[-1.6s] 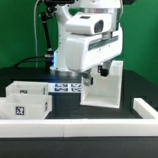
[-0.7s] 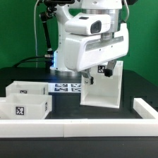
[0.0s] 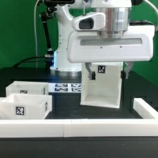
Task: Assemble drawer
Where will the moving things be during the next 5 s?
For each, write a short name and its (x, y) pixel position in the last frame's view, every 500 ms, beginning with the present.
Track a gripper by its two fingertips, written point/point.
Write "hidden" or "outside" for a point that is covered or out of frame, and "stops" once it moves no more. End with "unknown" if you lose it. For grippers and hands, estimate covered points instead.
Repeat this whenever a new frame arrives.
white drawer housing: (102, 84) (102, 84) (102, 84) (102, 84) (101, 84) (100, 83) (100, 84) (102, 87) (104, 91) (105, 92) (105, 93)
gripper: (95, 80)/(120, 79) (103, 62)/(128, 63) (107, 58)/(131, 59) (110, 69)/(133, 70) (111, 69)/(129, 70) (119, 70)/(121, 70) (119, 70)/(121, 70) (121, 72)/(122, 72) (123, 74)/(124, 74) (127, 77)/(128, 77) (129, 78)/(130, 78)

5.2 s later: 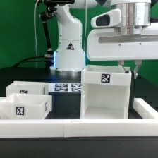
white drawer housing: (106, 94) (109, 94) (112, 93) (117, 93) (125, 94) (130, 97) stops
gripper: (129, 78)/(131, 78) (126, 80)/(128, 80) (130, 79)/(131, 80) (129, 80)/(130, 80) (130, 82)/(130, 83) (135, 86)/(136, 86) (134, 85)/(139, 88) (129, 78)/(147, 80) (127, 72)/(149, 73) (119, 68)/(148, 65) (106, 68)/(137, 64)

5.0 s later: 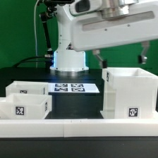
white drawer with knob: (25, 107) (25, 107) (25, 107) (25, 107) (25, 107) (25, 107) (25, 107) (26, 107) (27, 106) (29, 105) (31, 102)
gripper: (106, 68)/(137, 64) (66, 71)/(95, 68) (65, 73)/(93, 71) (46, 86)/(73, 86) (45, 87)/(72, 87) (33, 104)/(59, 105) (36, 110)/(61, 111) (43, 110)/(56, 111) (48, 111)/(51, 111) (48, 111)/(51, 111) (48, 102)/(51, 102)

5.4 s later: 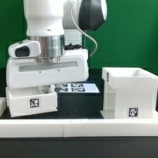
white drawer with knob: (32, 100) (43, 103) (54, 105) (67, 106) (79, 108) (84, 109) (86, 110) (89, 110) (93, 111) stops
gripper: (48, 101)/(51, 101) (54, 102)/(56, 102) (51, 104)/(52, 103) (53, 104)/(53, 103) (62, 107)/(62, 106) (65, 108)/(65, 107) (73, 109)/(73, 108) (72, 109)/(72, 108) (78, 109)/(78, 108) stops

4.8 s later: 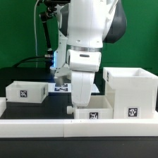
white drawer with knob: (93, 111) (94, 111) (95, 111) (95, 112) (95, 112) stops
gripper: (78, 110)/(78, 109) (78, 110)/(78, 109) (79, 110)/(79, 109) (79, 111)/(78, 109) (82, 110)/(82, 109) (84, 111)/(84, 110) (90, 115)/(87, 107) (89, 115)/(86, 106) (88, 113)/(86, 109) (87, 111)/(87, 110) (87, 111)/(87, 110)

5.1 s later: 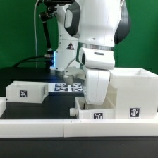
white drawer with knob: (96, 112) (95, 113) (95, 113) (95, 113) (95, 113) (95, 113) (95, 113) (95, 113) (96, 113) (101, 112) (104, 112)
gripper: (87, 111)/(87, 110) (86, 111)/(86, 110) (88, 112)/(85, 104) (81, 99)/(78, 90) (69, 98)/(66, 89) (61, 111)/(58, 100) (61, 115)/(59, 103) (61, 116)/(59, 103) (69, 116)/(67, 104) (80, 116)/(77, 105) (83, 116)/(81, 105)

